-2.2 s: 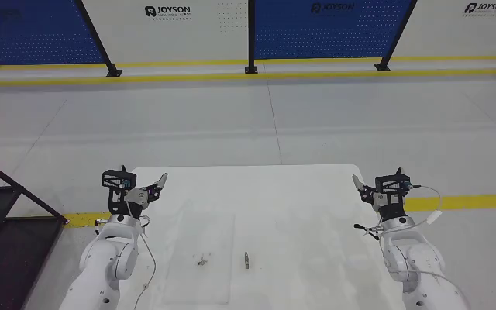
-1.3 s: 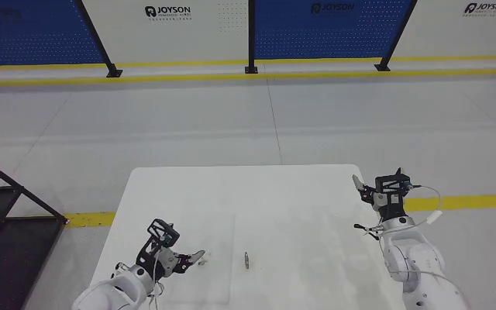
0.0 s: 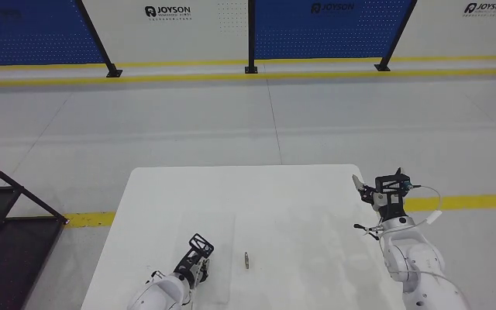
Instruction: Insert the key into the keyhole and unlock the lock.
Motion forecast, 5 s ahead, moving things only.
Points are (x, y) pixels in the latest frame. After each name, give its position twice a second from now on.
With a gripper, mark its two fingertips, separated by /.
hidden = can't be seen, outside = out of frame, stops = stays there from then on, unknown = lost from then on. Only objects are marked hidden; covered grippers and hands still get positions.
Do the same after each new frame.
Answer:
small silver key: hidden hidden hidden (196, 240) (195, 237) (195, 237) (195, 237) (195, 237) (202, 236) (212, 233) (215, 233)
brass padlock: (246, 260) (246, 260) (246, 260) (246, 260) (246, 260) (246, 260) (247, 260) (248, 260) (254, 239) (255, 232) (255, 233)
robot's left gripper: (201, 254)/(211, 262) (204, 255)/(205, 255) (204, 245)/(204, 245) (198, 232)/(198, 232) (196, 231)/(196, 231) (196, 231)/(196, 231) (196, 231)/(196, 231) (196, 231)/(196, 231) (202, 229)/(202, 229) (209, 226)/(209, 226) (213, 226)/(212, 226)
robot's right gripper: (349, 177)/(399, 170) (349, 177)/(399, 170) (349, 177)/(399, 170) (337, 186)/(385, 175) (266, 264)/(297, 228) (235, 283)/(263, 246) (233, 273)/(256, 247) (243, 258)/(247, 254) (249, 235)/(250, 234) (249, 229)/(250, 227) (251, 232)/(251, 231)

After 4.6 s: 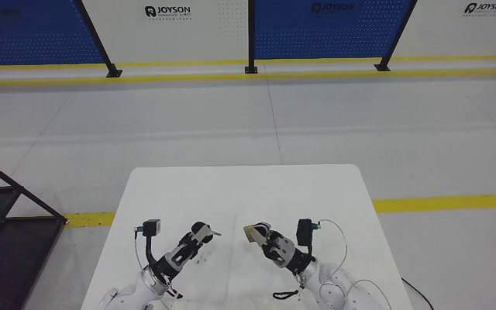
small silver key: (214, 232) (215, 233) (217, 233) (219, 233) (222, 232) (232, 232) (238, 232) (238, 231) (239, 230) (236, 228) (233, 226)
robot's left gripper: (210, 225)/(210, 225) (213, 225)/(213, 225) (213, 225)/(213, 225) (210, 220)/(209, 220) (212, 225)/(212, 225) (225, 225)/(225, 225) (231, 225)/(231, 225) (229, 224)/(229, 224) (231, 222)/(231, 222) (231, 221)/(231, 222) (226, 219)/(226, 219)
robot's right gripper: (250, 229)/(250, 228) (251, 232)/(251, 231) (251, 232)/(251, 231) (253, 223)/(253, 222) (253, 224)/(253, 223) (253, 224)/(253, 223) (253, 224)/(253, 223) (253, 224)/(253, 223) (253, 224)/(253, 223) (251, 222)/(251, 221) (253, 220)/(253, 219)

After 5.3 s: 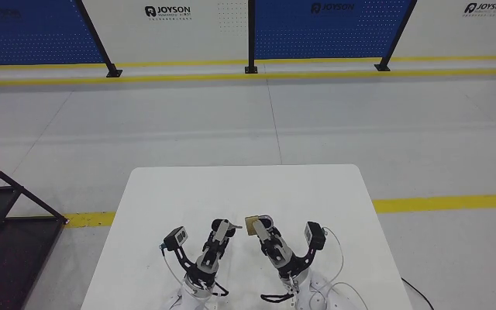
small silver key: (234, 226) (229, 224) (236, 227) (239, 226) (240, 227) (241, 227) (243, 229) (244, 228) stops
robot's left gripper: (227, 219)/(226, 219) (220, 219)/(220, 219) (227, 221)/(227, 222) (230, 221)/(230, 221) (229, 221)/(229, 221) (232, 221)/(232, 221) (235, 218)/(234, 226) (234, 219)/(233, 226) (235, 223)/(235, 223) (237, 223)/(237, 223) (240, 224)/(240, 225)

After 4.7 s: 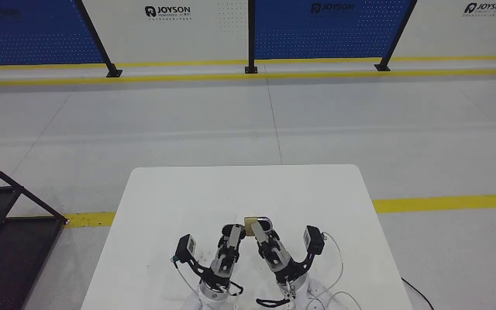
robot's left gripper: (238, 224)/(238, 224) (243, 226)/(244, 226) (247, 229)/(247, 229) (242, 225)/(248, 235) (235, 232)/(236, 259) (237, 233)/(237, 262) (242, 230)/(241, 245) (244, 231)/(243, 236) (244, 234)/(244, 235) stops
robot's right gripper: (251, 221)/(251, 221) (252, 221)/(252, 220) (252, 222)/(252, 221) (253, 221)/(253, 220) (255, 224)/(255, 223) (254, 222)/(254, 221) (249, 224)/(249, 223) (247, 226)/(248, 225) (246, 227)/(246, 226) (250, 232)/(253, 222) (250, 230)/(251, 228)

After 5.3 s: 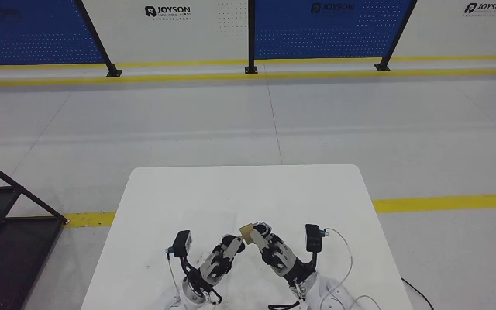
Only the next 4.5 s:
small silver key: (243, 237) (244, 239) (242, 239) (240, 239) (240, 241) (237, 239) (221, 254) (207, 267) stops
brass padlock: (253, 232) (253, 233) (252, 234) (250, 235) (251, 235) (247, 234) (227, 248) (210, 261) (210, 258) (211, 255)
robot's left gripper: (240, 237)/(240, 238) (241, 239)/(242, 240) (238, 239)/(238, 239) (238, 238)/(239, 239) (239, 242)/(239, 243) (219, 230)/(243, 260) (182, 240)/(187, 276) (161, 237)/(162, 268) stops
robot's right gripper: (250, 229)/(250, 228) (250, 230)/(250, 229) (249, 232)/(249, 231) (247, 234)/(248, 233) (246, 235)/(247, 233) (250, 230)/(250, 229) (215, 250)/(216, 249) (203, 263)/(205, 262) (197, 270)/(211, 258) (196, 275)/(221, 251)

